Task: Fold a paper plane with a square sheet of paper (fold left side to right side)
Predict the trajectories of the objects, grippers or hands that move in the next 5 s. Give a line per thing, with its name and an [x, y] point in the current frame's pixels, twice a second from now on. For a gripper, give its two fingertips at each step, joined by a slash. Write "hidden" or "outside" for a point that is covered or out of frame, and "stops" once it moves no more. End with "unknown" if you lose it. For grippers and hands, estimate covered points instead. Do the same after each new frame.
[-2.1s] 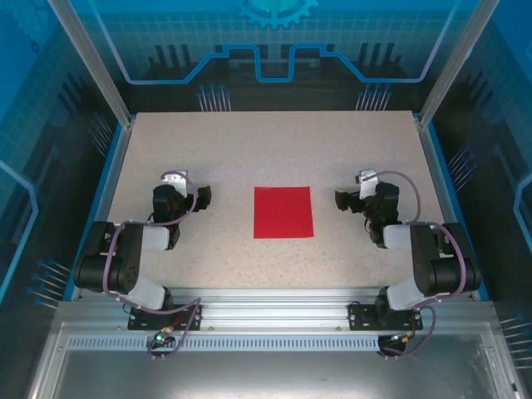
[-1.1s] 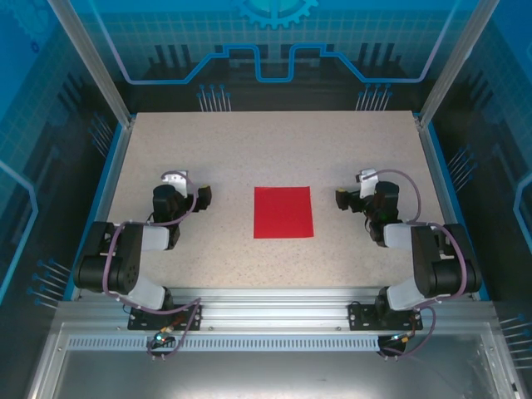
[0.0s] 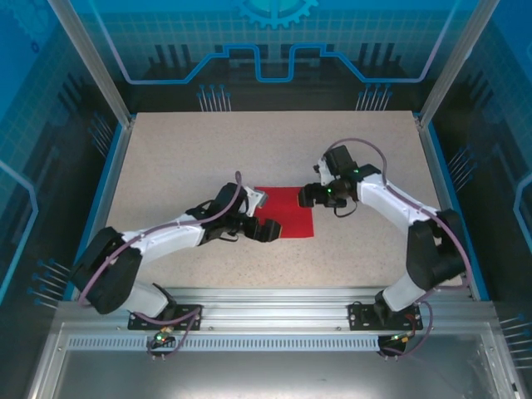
red paper sheet: [283, 212] [283, 212] [283, 212] [285, 208] [292, 198] [299, 188] [291, 187] [283, 194] [282, 210] [278, 219] [284, 220]
robot's left gripper: [258, 224]/[279, 231] [266, 228]/[287, 234] [266, 230]/[287, 235] [266, 231]/[287, 236] [254, 210]/[276, 213] [239, 182]/[256, 186] [249, 173]/[258, 184] [255, 183]/[255, 184] [259, 197]/[259, 197] [261, 214]/[262, 214] [263, 214]/[266, 213]
robot's right gripper: [302, 203]/[323, 203] [296, 193]/[314, 193] [296, 199]/[313, 199] [295, 203]/[307, 203] [305, 195]/[305, 195] [311, 179]/[311, 179] [311, 186]/[311, 186] [310, 183]/[310, 183] [324, 175]/[334, 170] [304, 204]/[315, 204] [296, 213]/[306, 214]

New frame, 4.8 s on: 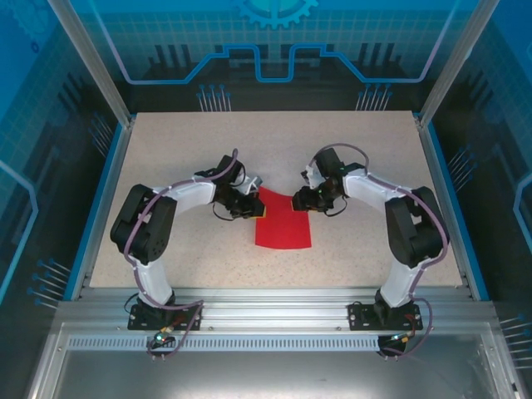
red paper sheet: [283, 220] [285, 220] [288, 220] [290, 220] stops
robot's left gripper: [264, 217]/[264, 217] [263, 214]/[270, 213] [276, 212]/[285, 210] [282, 213]/[291, 210] [283, 213]/[291, 211] [281, 212]/[290, 210] [271, 215]/[283, 213] [278, 221]/[289, 220] [280, 221]/[292, 221] stops
robot's right gripper: [294, 209]/[305, 210] [297, 216]/[307, 217] [296, 216]/[305, 217] [296, 205]/[305, 208] [292, 201]/[298, 205] [294, 207]/[294, 207] [300, 209]/[300, 209] [301, 209]/[305, 211] [316, 204]/[326, 207] stops

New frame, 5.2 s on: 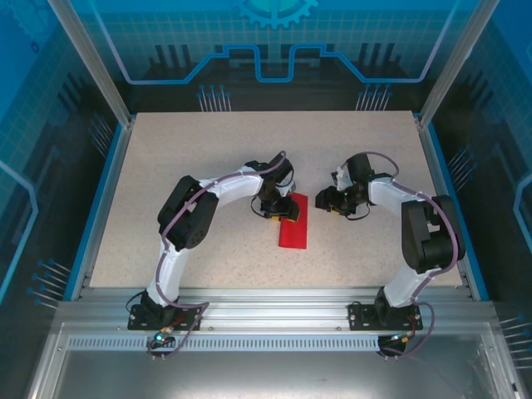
robot's left gripper: [281, 221]/[294, 222] [281, 221]/[294, 222] [281, 221]/[294, 222] [281, 221]/[294, 222] [281, 222]/[294, 222] [281, 221]/[294, 222] [281, 221]/[294, 222] [278, 215]/[292, 215] [289, 215]/[301, 214] [287, 223]/[299, 222] [284, 227]/[296, 226]
robot's right gripper: [316, 207]/[327, 211] [312, 210]/[323, 213] [312, 210]/[322, 213] [311, 211]/[321, 214] [311, 212]/[317, 214] [303, 217]/[306, 217] [304, 221]/[306, 222] stops

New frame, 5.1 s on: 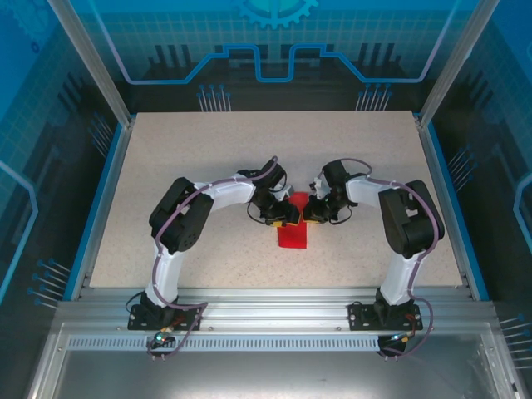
robot's left gripper: [284, 227]/[296, 226] [284, 227]/[296, 226] [284, 227]/[296, 226] [285, 228]/[296, 228] [286, 238]/[298, 240] [288, 245]/[299, 247] [289, 250]/[301, 253] [290, 258]/[301, 261] [284, 247]/[297, 248] [291, 239]/[303, 239] [291, 242]/[302, 241]
robot's right gripper: [304, 221]/[305, 221] [295, 203]/[295, 203] [296, 211]/[296, 211] [296, 211]/[296, 211] [296, 213]/[296, 213] [296, 216]/[296, 216] [296, 217]/[296, 217] [296, 217]/[296, 217] [296, 217]/[296, 217] [296, 217]/[296, 217] [296, 211]/[300, 212]

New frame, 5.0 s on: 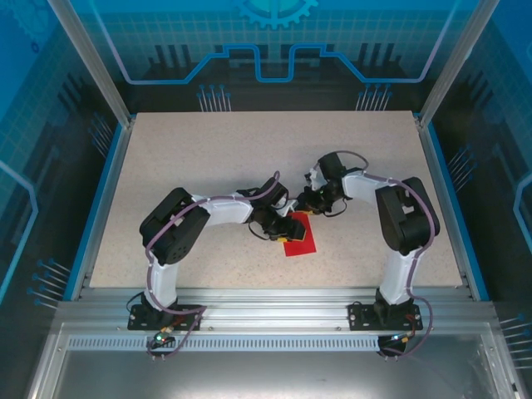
robot's left gripper: [291, 242]/[302, 241] [291, 241]/[302, 241] [291, 241]/[302, 241] [290, 240]/[303, 239] [287, 231]/[300, 230] [283, 225]/[295, 224] [278, 215]/[290, 213] [290, 219]/[301, 218] [288, 216]/[300, 215] [285, 206]/[296, 204] [276, 194]/[288, 191]
robot's right gripper: [296, 210]/[300, 212] [315, 215]/[316, 215] [311, 244]/[311, 244] stops

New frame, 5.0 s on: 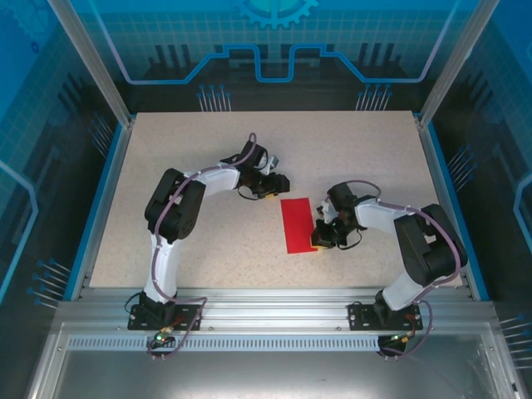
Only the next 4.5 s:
robot's left gripper: [276, 194]/[288, 191] [277, 202]/[289, 200] [286, 226]/[298, 224] [285, 229]/[298, 227] [285, 230]/[298, 229] [285, 230]/[298, 229] [285, 230]/[298, 229] [285, 230]/[298, 229] [284, 230]/[297, 230] [279, 220]/[292, 223]
robot's right gripper: [313, 247]/[313, 247] [308, 233]/[316, 234] [311, 209]/[321, 210] [308, 208]/[318, 210] [306, 204]/[315, 206] [302, 205]/[311, 207] [303, 208]/[309, 209] [303, 208]/[310, 210] [303, 204]/[307, 204] [303, 205]/[306, 206]

